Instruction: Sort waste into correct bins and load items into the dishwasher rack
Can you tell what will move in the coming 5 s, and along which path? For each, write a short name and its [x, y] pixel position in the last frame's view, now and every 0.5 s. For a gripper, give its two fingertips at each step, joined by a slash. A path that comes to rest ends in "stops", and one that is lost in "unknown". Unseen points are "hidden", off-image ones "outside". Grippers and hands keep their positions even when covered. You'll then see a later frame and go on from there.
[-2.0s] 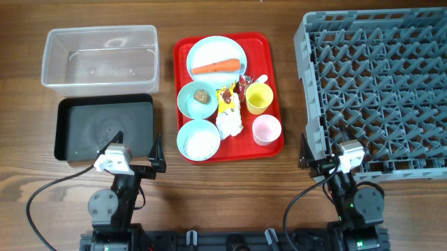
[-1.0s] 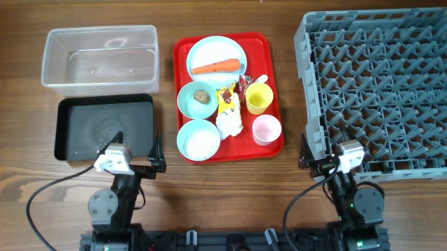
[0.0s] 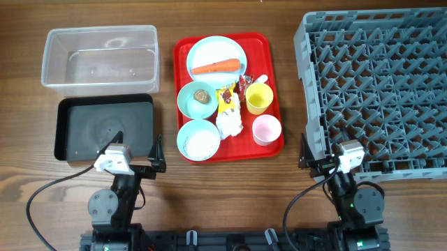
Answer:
robot's left gripper: [122, 132]/[157, 134] [122, 132]/[157, 134] [122, 132]/[157, 134] [118, 132]/[154, 134] [115, 121]/[152, 121] [112, 106]/[151, 104] [115, 110]/[152, 106] [127, 100]/[161, 91] [138, 111]/[169, 101] [168, 124]/[196, 121] [168, 128]/[195, 125]
robot's right gripper: [302, 134]/[339, 125] [303, 132]/[341, 122] [304, 131]/[343, 119] [307, 125]/[348, 112] [309, 114]/[352, 99] [308, 117]/[352, 99] [289, 103]/[325, 82] [282, 113]/[313, 94] [277, 110]/[306, 100] [280, 110]/[310, 100] [280, 109]/[311, 100]

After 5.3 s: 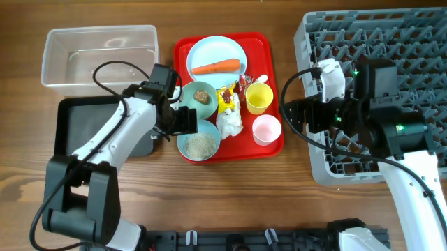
light blue bowl: [198, 140] [198, 140] [203, 139] [206, 134] [195, 129] [160, 126] [118, 125] [77, 126] [45, 120] [32, 107] [30, 101]
white rice: [200, 144] [200, 144] [205, 144] [208, 138] [196, 132] [161, 129] hidden hidden hidden [99, 132] [103, 130]
robot's left gripper: [170, 132]/[196, 129] [176, 135]/[189, 133] [184, 137]/[186, 137] [188, 137]/[188, 137] [185, 131]/[185, 131] [129, 132]/[129, 132] [104, 138]/[104, 138] [63, 134]/[63, 134] [33, 121]/[33, 121] [20, 109]/[20, 109] [21, 90]/[21, 90]

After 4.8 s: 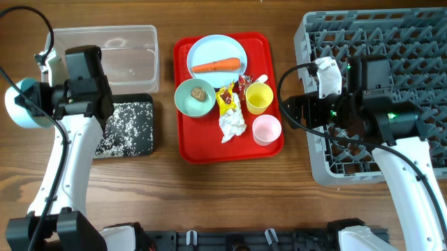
light blue bowl: [29, 103] [31, 99] [33, 95] [44, 93] [52, 100] [63, 103] [70, 96] [88, 96] [117, 100] [161, 107] [213, 138]
robot's left gripper: [17, 101]/[17, 101] [20, 90]/[20, 90] [23, 86]/[23, 86] [32, 85]/[32, 85] [46, 92]/[46, 92] [55, 94]/[55, 94] [56, 89]/[56, 89] [78, 83]/[78, 83] [95, 100]/[95, 100] [152, 90]/[152, 90] [191, 134]/[191, 134]

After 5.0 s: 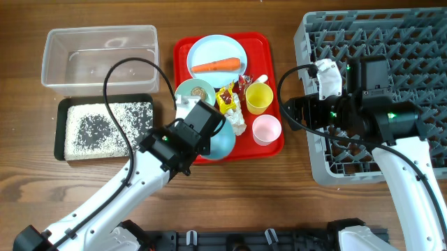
light blue bowl: [213, 138] [214, 147] [205, 136] [205, 137] [204, 138] [204, 139] [205, 139] [205, 140] [207, 140] [211, 140] [211, 139]
robot's left gripper: [191, 134]/[191, 134] [199, 144]/[199, 144] [181, 135]/[189, 134] [171, 134]/[194, 132] [172, 102]/[204, 101] [178, 98]/[202, 98] [202, 104]/[213, 106] [209, 99]/[221, 101] [211, 112]/[221, 114] [218, 102]/[218, 102] [153, 113]/[153, 113]
robot's right gripper: [281, 109]/[313, 102] [281, 110]/[313, 103] [281, 109]/[313, 103] [281, 104]/[313, 98] [280, 97]/[312, 90] [280, 97]/[312, 91] [280, 100]/[312, 95] stops

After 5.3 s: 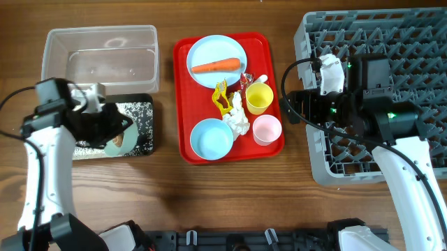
mint green bowl: [117, 136] [121, 122] [124, 109] [132, 98] hidden hidden [195, 98] stops
brown food lump: [117, 138] [108, 133] [100, 128] stops
robot's left gripper: [132, 122]/[132, 122] [121, 107]/[121, 107] [119, 98]/[119, 98] [170, 104]/[170, 104] [200, 109]/[200, 109] [210, 103]/[210, 103] [199, 99]/[219, 103] [193, 22]/[225, 26] [213, 54]/[236, 64] [208, 61]/[228, 72] [212, 62]/[227, 71]

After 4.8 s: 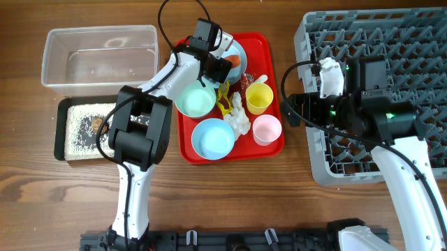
orange carrot: [218, 65] [220, 64] [215, 65] [202, 68] [174, 94] [146, 111] [125, 125] [128, 125] stops
robot's left gripper: [210, 62]/[228, 71] [218, 64]/[223, 67] [216, 68]/[220, 70] [200, 69]/[205, 71] [162, 103]/[168, 105] [115, 121]/[121, 120] [125, 132]/[130, 131] [121, 131]/[136, 129] [120, 123]/[147, 117] [180, 86]/[211, 95] [223, 98]/[248, 114]

